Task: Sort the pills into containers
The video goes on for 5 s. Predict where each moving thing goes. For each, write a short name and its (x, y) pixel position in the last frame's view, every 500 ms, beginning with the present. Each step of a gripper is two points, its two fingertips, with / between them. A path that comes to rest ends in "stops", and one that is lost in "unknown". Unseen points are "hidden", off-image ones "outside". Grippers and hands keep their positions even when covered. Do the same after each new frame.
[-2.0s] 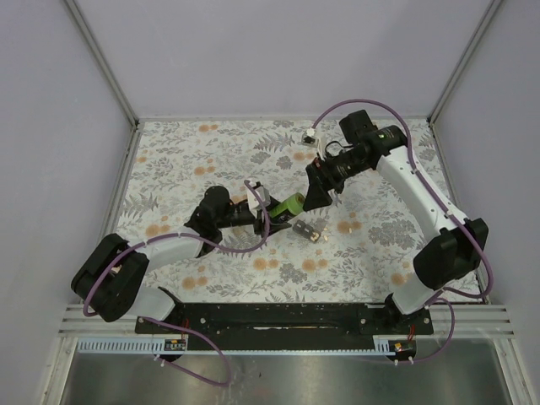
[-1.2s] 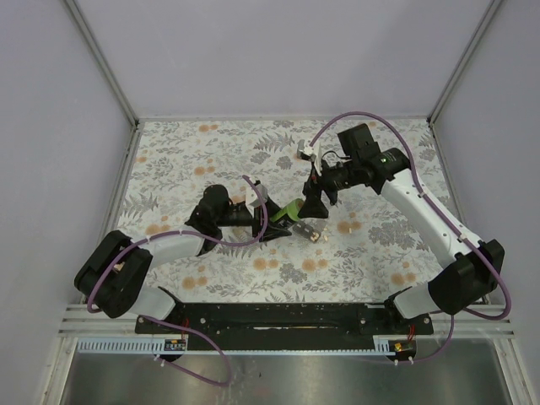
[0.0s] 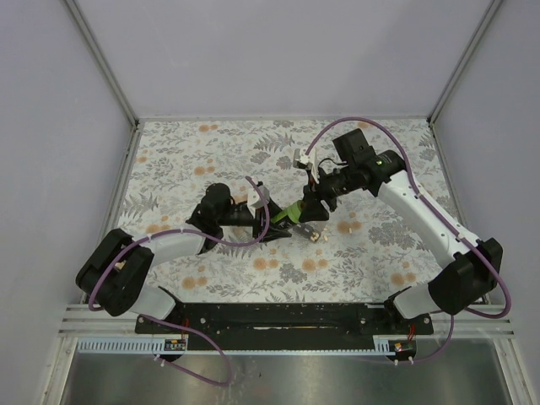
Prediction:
green pill bottle: (288, 215) (288, 214) (284, 211) (283, 207) (281, 203) (278, 192) (286, 204) (288, 217) stops
robot's left gripper: (291, 218)/(292, 233) (290, 218)/(291, 232) (286, 214)/(289, 229) (282, 210)/(288, 225) (276, 197)/(284, 210) (275, 188)/(284, 201) (289, 210)/(292, 225) (293, 223)/(291, 237) stops
robot's right gripper: (299, 220)/(301, 206) (297, 220)/(300, 207) (293, 216)/(297, 206) (290, 214)/(298, 207) (283, 211)/(295, 205) (290, 208)/(303, 202) (305, 211)/(312, 191) (301, 224)/(303, 199) (296, 225)/(297, 200) (295, 223)/(295, 207) (298, 224)/(298, 207)

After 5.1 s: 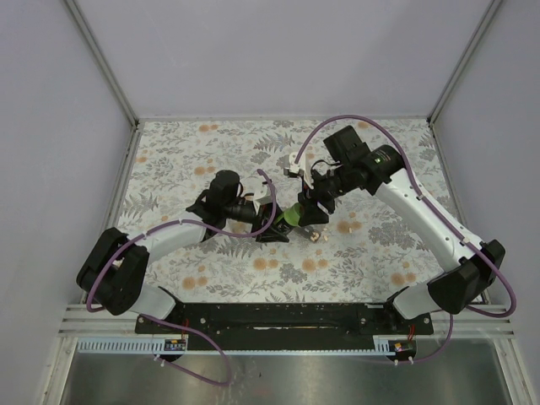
green pill bottle: (288, 219) (288, 218) (288, 218) (286, 216) (284, 213) (281, 209) (280, 205) (280, 201) (281, 199) (280, 197) (284, 203)
robot's left gripper: (291, 225)/(290, 239) (291, 225)/(290, 238) (291, 224)/(290, 238) (289, 223)/(290, 236) (285, 218)/(288, 231) (279, 213)/(284, 226) (275, 205)/(282, 219) (269, 203)/(277, 216) (276, 192)/(285, 206) (277, 192)/(286, 206) (281, 200)/(287, 215)
robot's right gripper: (299, 224)/(299, 208) (297, 222)/(298, 206) (295, 223)/(297, 207) (293, 222)/(296, 207) (288, 218)/(295, 206) (284, 214)/(293, 205) (282, 208)/(292, 202) (279, 207)/(289, 204) (272, 214)/(286, 211) (282, 204)/(297, 202) (294, 204)/(307, 192)

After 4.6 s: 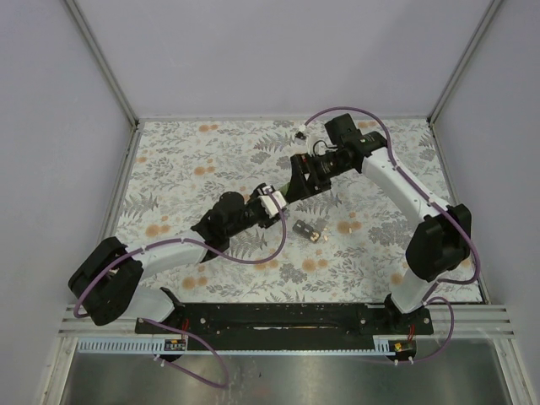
green pill bottle: (280, 196) (285, 206) (289, 214) (288, 217) (288, 218) (287, 217) (283, 212) (281, 208) stops
robot's left gripper: (278, 193)/(286, 208) (283, 203)/(288, 218) (292, 218)/(291, 233) (291, 223)/(291, 237) (291, 223)/(290, 238) (291, 222)/(290, 236) (288, 213)/(290, 228) (279, 202)/(286, 216) (274, 188)/(283, 202) (286, 207)/(288, 222) (291, 210)/(288, 224)
robot's right gripper: (285, 202)/(300, 198) (300, 204)/(311, 186) (302, 220)/(304, 192) (297, 225)/(297, 197) (294, 227)/(294, 202) (293, 225)/(294, 208) (289, 217)/(294, 203) (279, 209)/(290, 197) (276, 212)/(292, 199) (295, 217)/(300, 188) (289, 226)/(288, 196)

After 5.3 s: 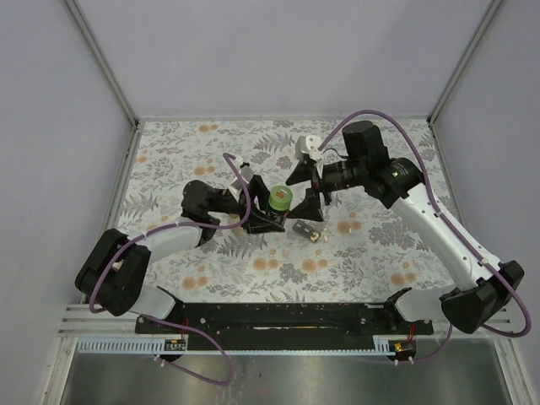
green pill bottle: (278, 204) (277, 205) (276, 204) (275, 204) (275, 204) (275, 200) (276, 196) (276, 190) (275, 184) (274, 178) (272, 173)
robot's left gripper: (290, 213)/(286, 227) (288, 212)/(285, 227) (288, 212)/(285, 227) (288, 212)/(285, 227) (288, 211)/(284, 227) (287, 208)/(285, 223) (286, 204)/(287, 219) (283, 195)/(287, 209) (280, 189)/(286, 201) (275, 183)/(284, 195) (273, 178)/(283, 189)
robot's right gripper: (287, 215)/(286, 184) (281, 208)/(275, 180) (279, 210)/(271, 184) (279, 210)/(270, 185) (277, 207)/(269, 187) (275, 205)/(270, 189) (273, 200)/(271, 185) (271, 190)/(273, 176) (269, 181)/(275, 170) (266, 174)/(276, 166) (264, 181)/(282, 169)

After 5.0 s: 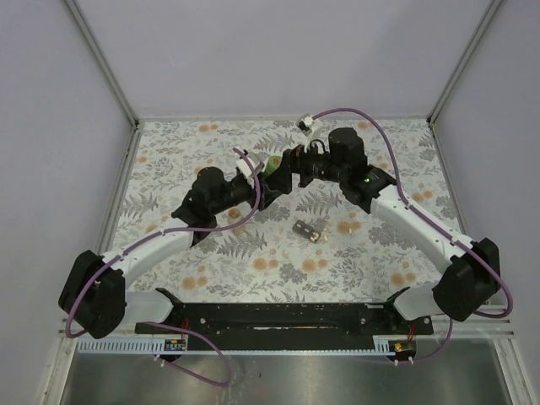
green pill bottle: (272, 172) (273, 180) (274, 187) (274, 194) (275, 195) (276, 197) (278, 198) (278, 196) (278, 193) (278, 186) (277, 179)
robot's left gripper: (273, 178)/(283, 189) (280, 185)/(285, 199) (286, 199)/(285, 214) (286, 203)/(284, 218) (288, 206)/(286, 221) (290, 208)/(286, 223) (290, 208)/(286, 223) (289, 208)/(286, 223) (288, 204)/(288, 218) (284, 193)/(288, 207) (278, 183)/(287, 196)
robot's right gripper: (265, 181)/(282, 169) (279, 194)/(287, 171) (278, 204)/(277, 179) (279, 206)/(276, 180) (277, 203)/(274, 178) (276, 201)/(272, 176) (276, 201)/(271, 176) (275, 201)/(271, 183) (271, 199)/(270, 184) (269, 188)/(272, 175) (268, 176)/(276, 167)

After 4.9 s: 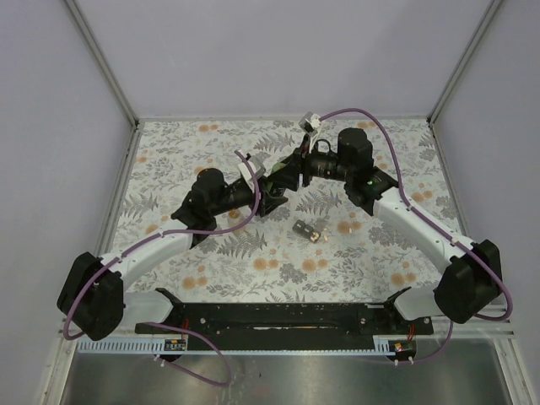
green pill bottle: (277, 179) (276, 180) (276, 181) (278, 193) (278, 197) (278, 196) (279, 192) (278, 187) (276, 180) (276, 184) (277, 188)
robot's left gripper: (279, 184)/(287, 197) (267, 176)/(279, 187) (268, 175)/(277, 186) (287, 201)/(286, 216) (288, 207)/(286, 221) (288, 206)/(286, 220) (287, 199)/(288, 214) (283, 194)/(288, 208) (276, 186)/(285, 198) (272, 179)/(282, 191) (280, 184)/(286, 198)
robot's right gripper: (268, 177)/(276, 167) (264, 180)/(281, 170) (281, 181)/(294, 164) (284, 200)/(284, 174) (282, 199)/(278, 174) (278, 200)/(274, 181) (274, 193)/(274, 178) (271, 186)/(275, 173) (268, 175)/(276, 167) (265, 181)/(282, 169) (282, 188)/(291, 168)

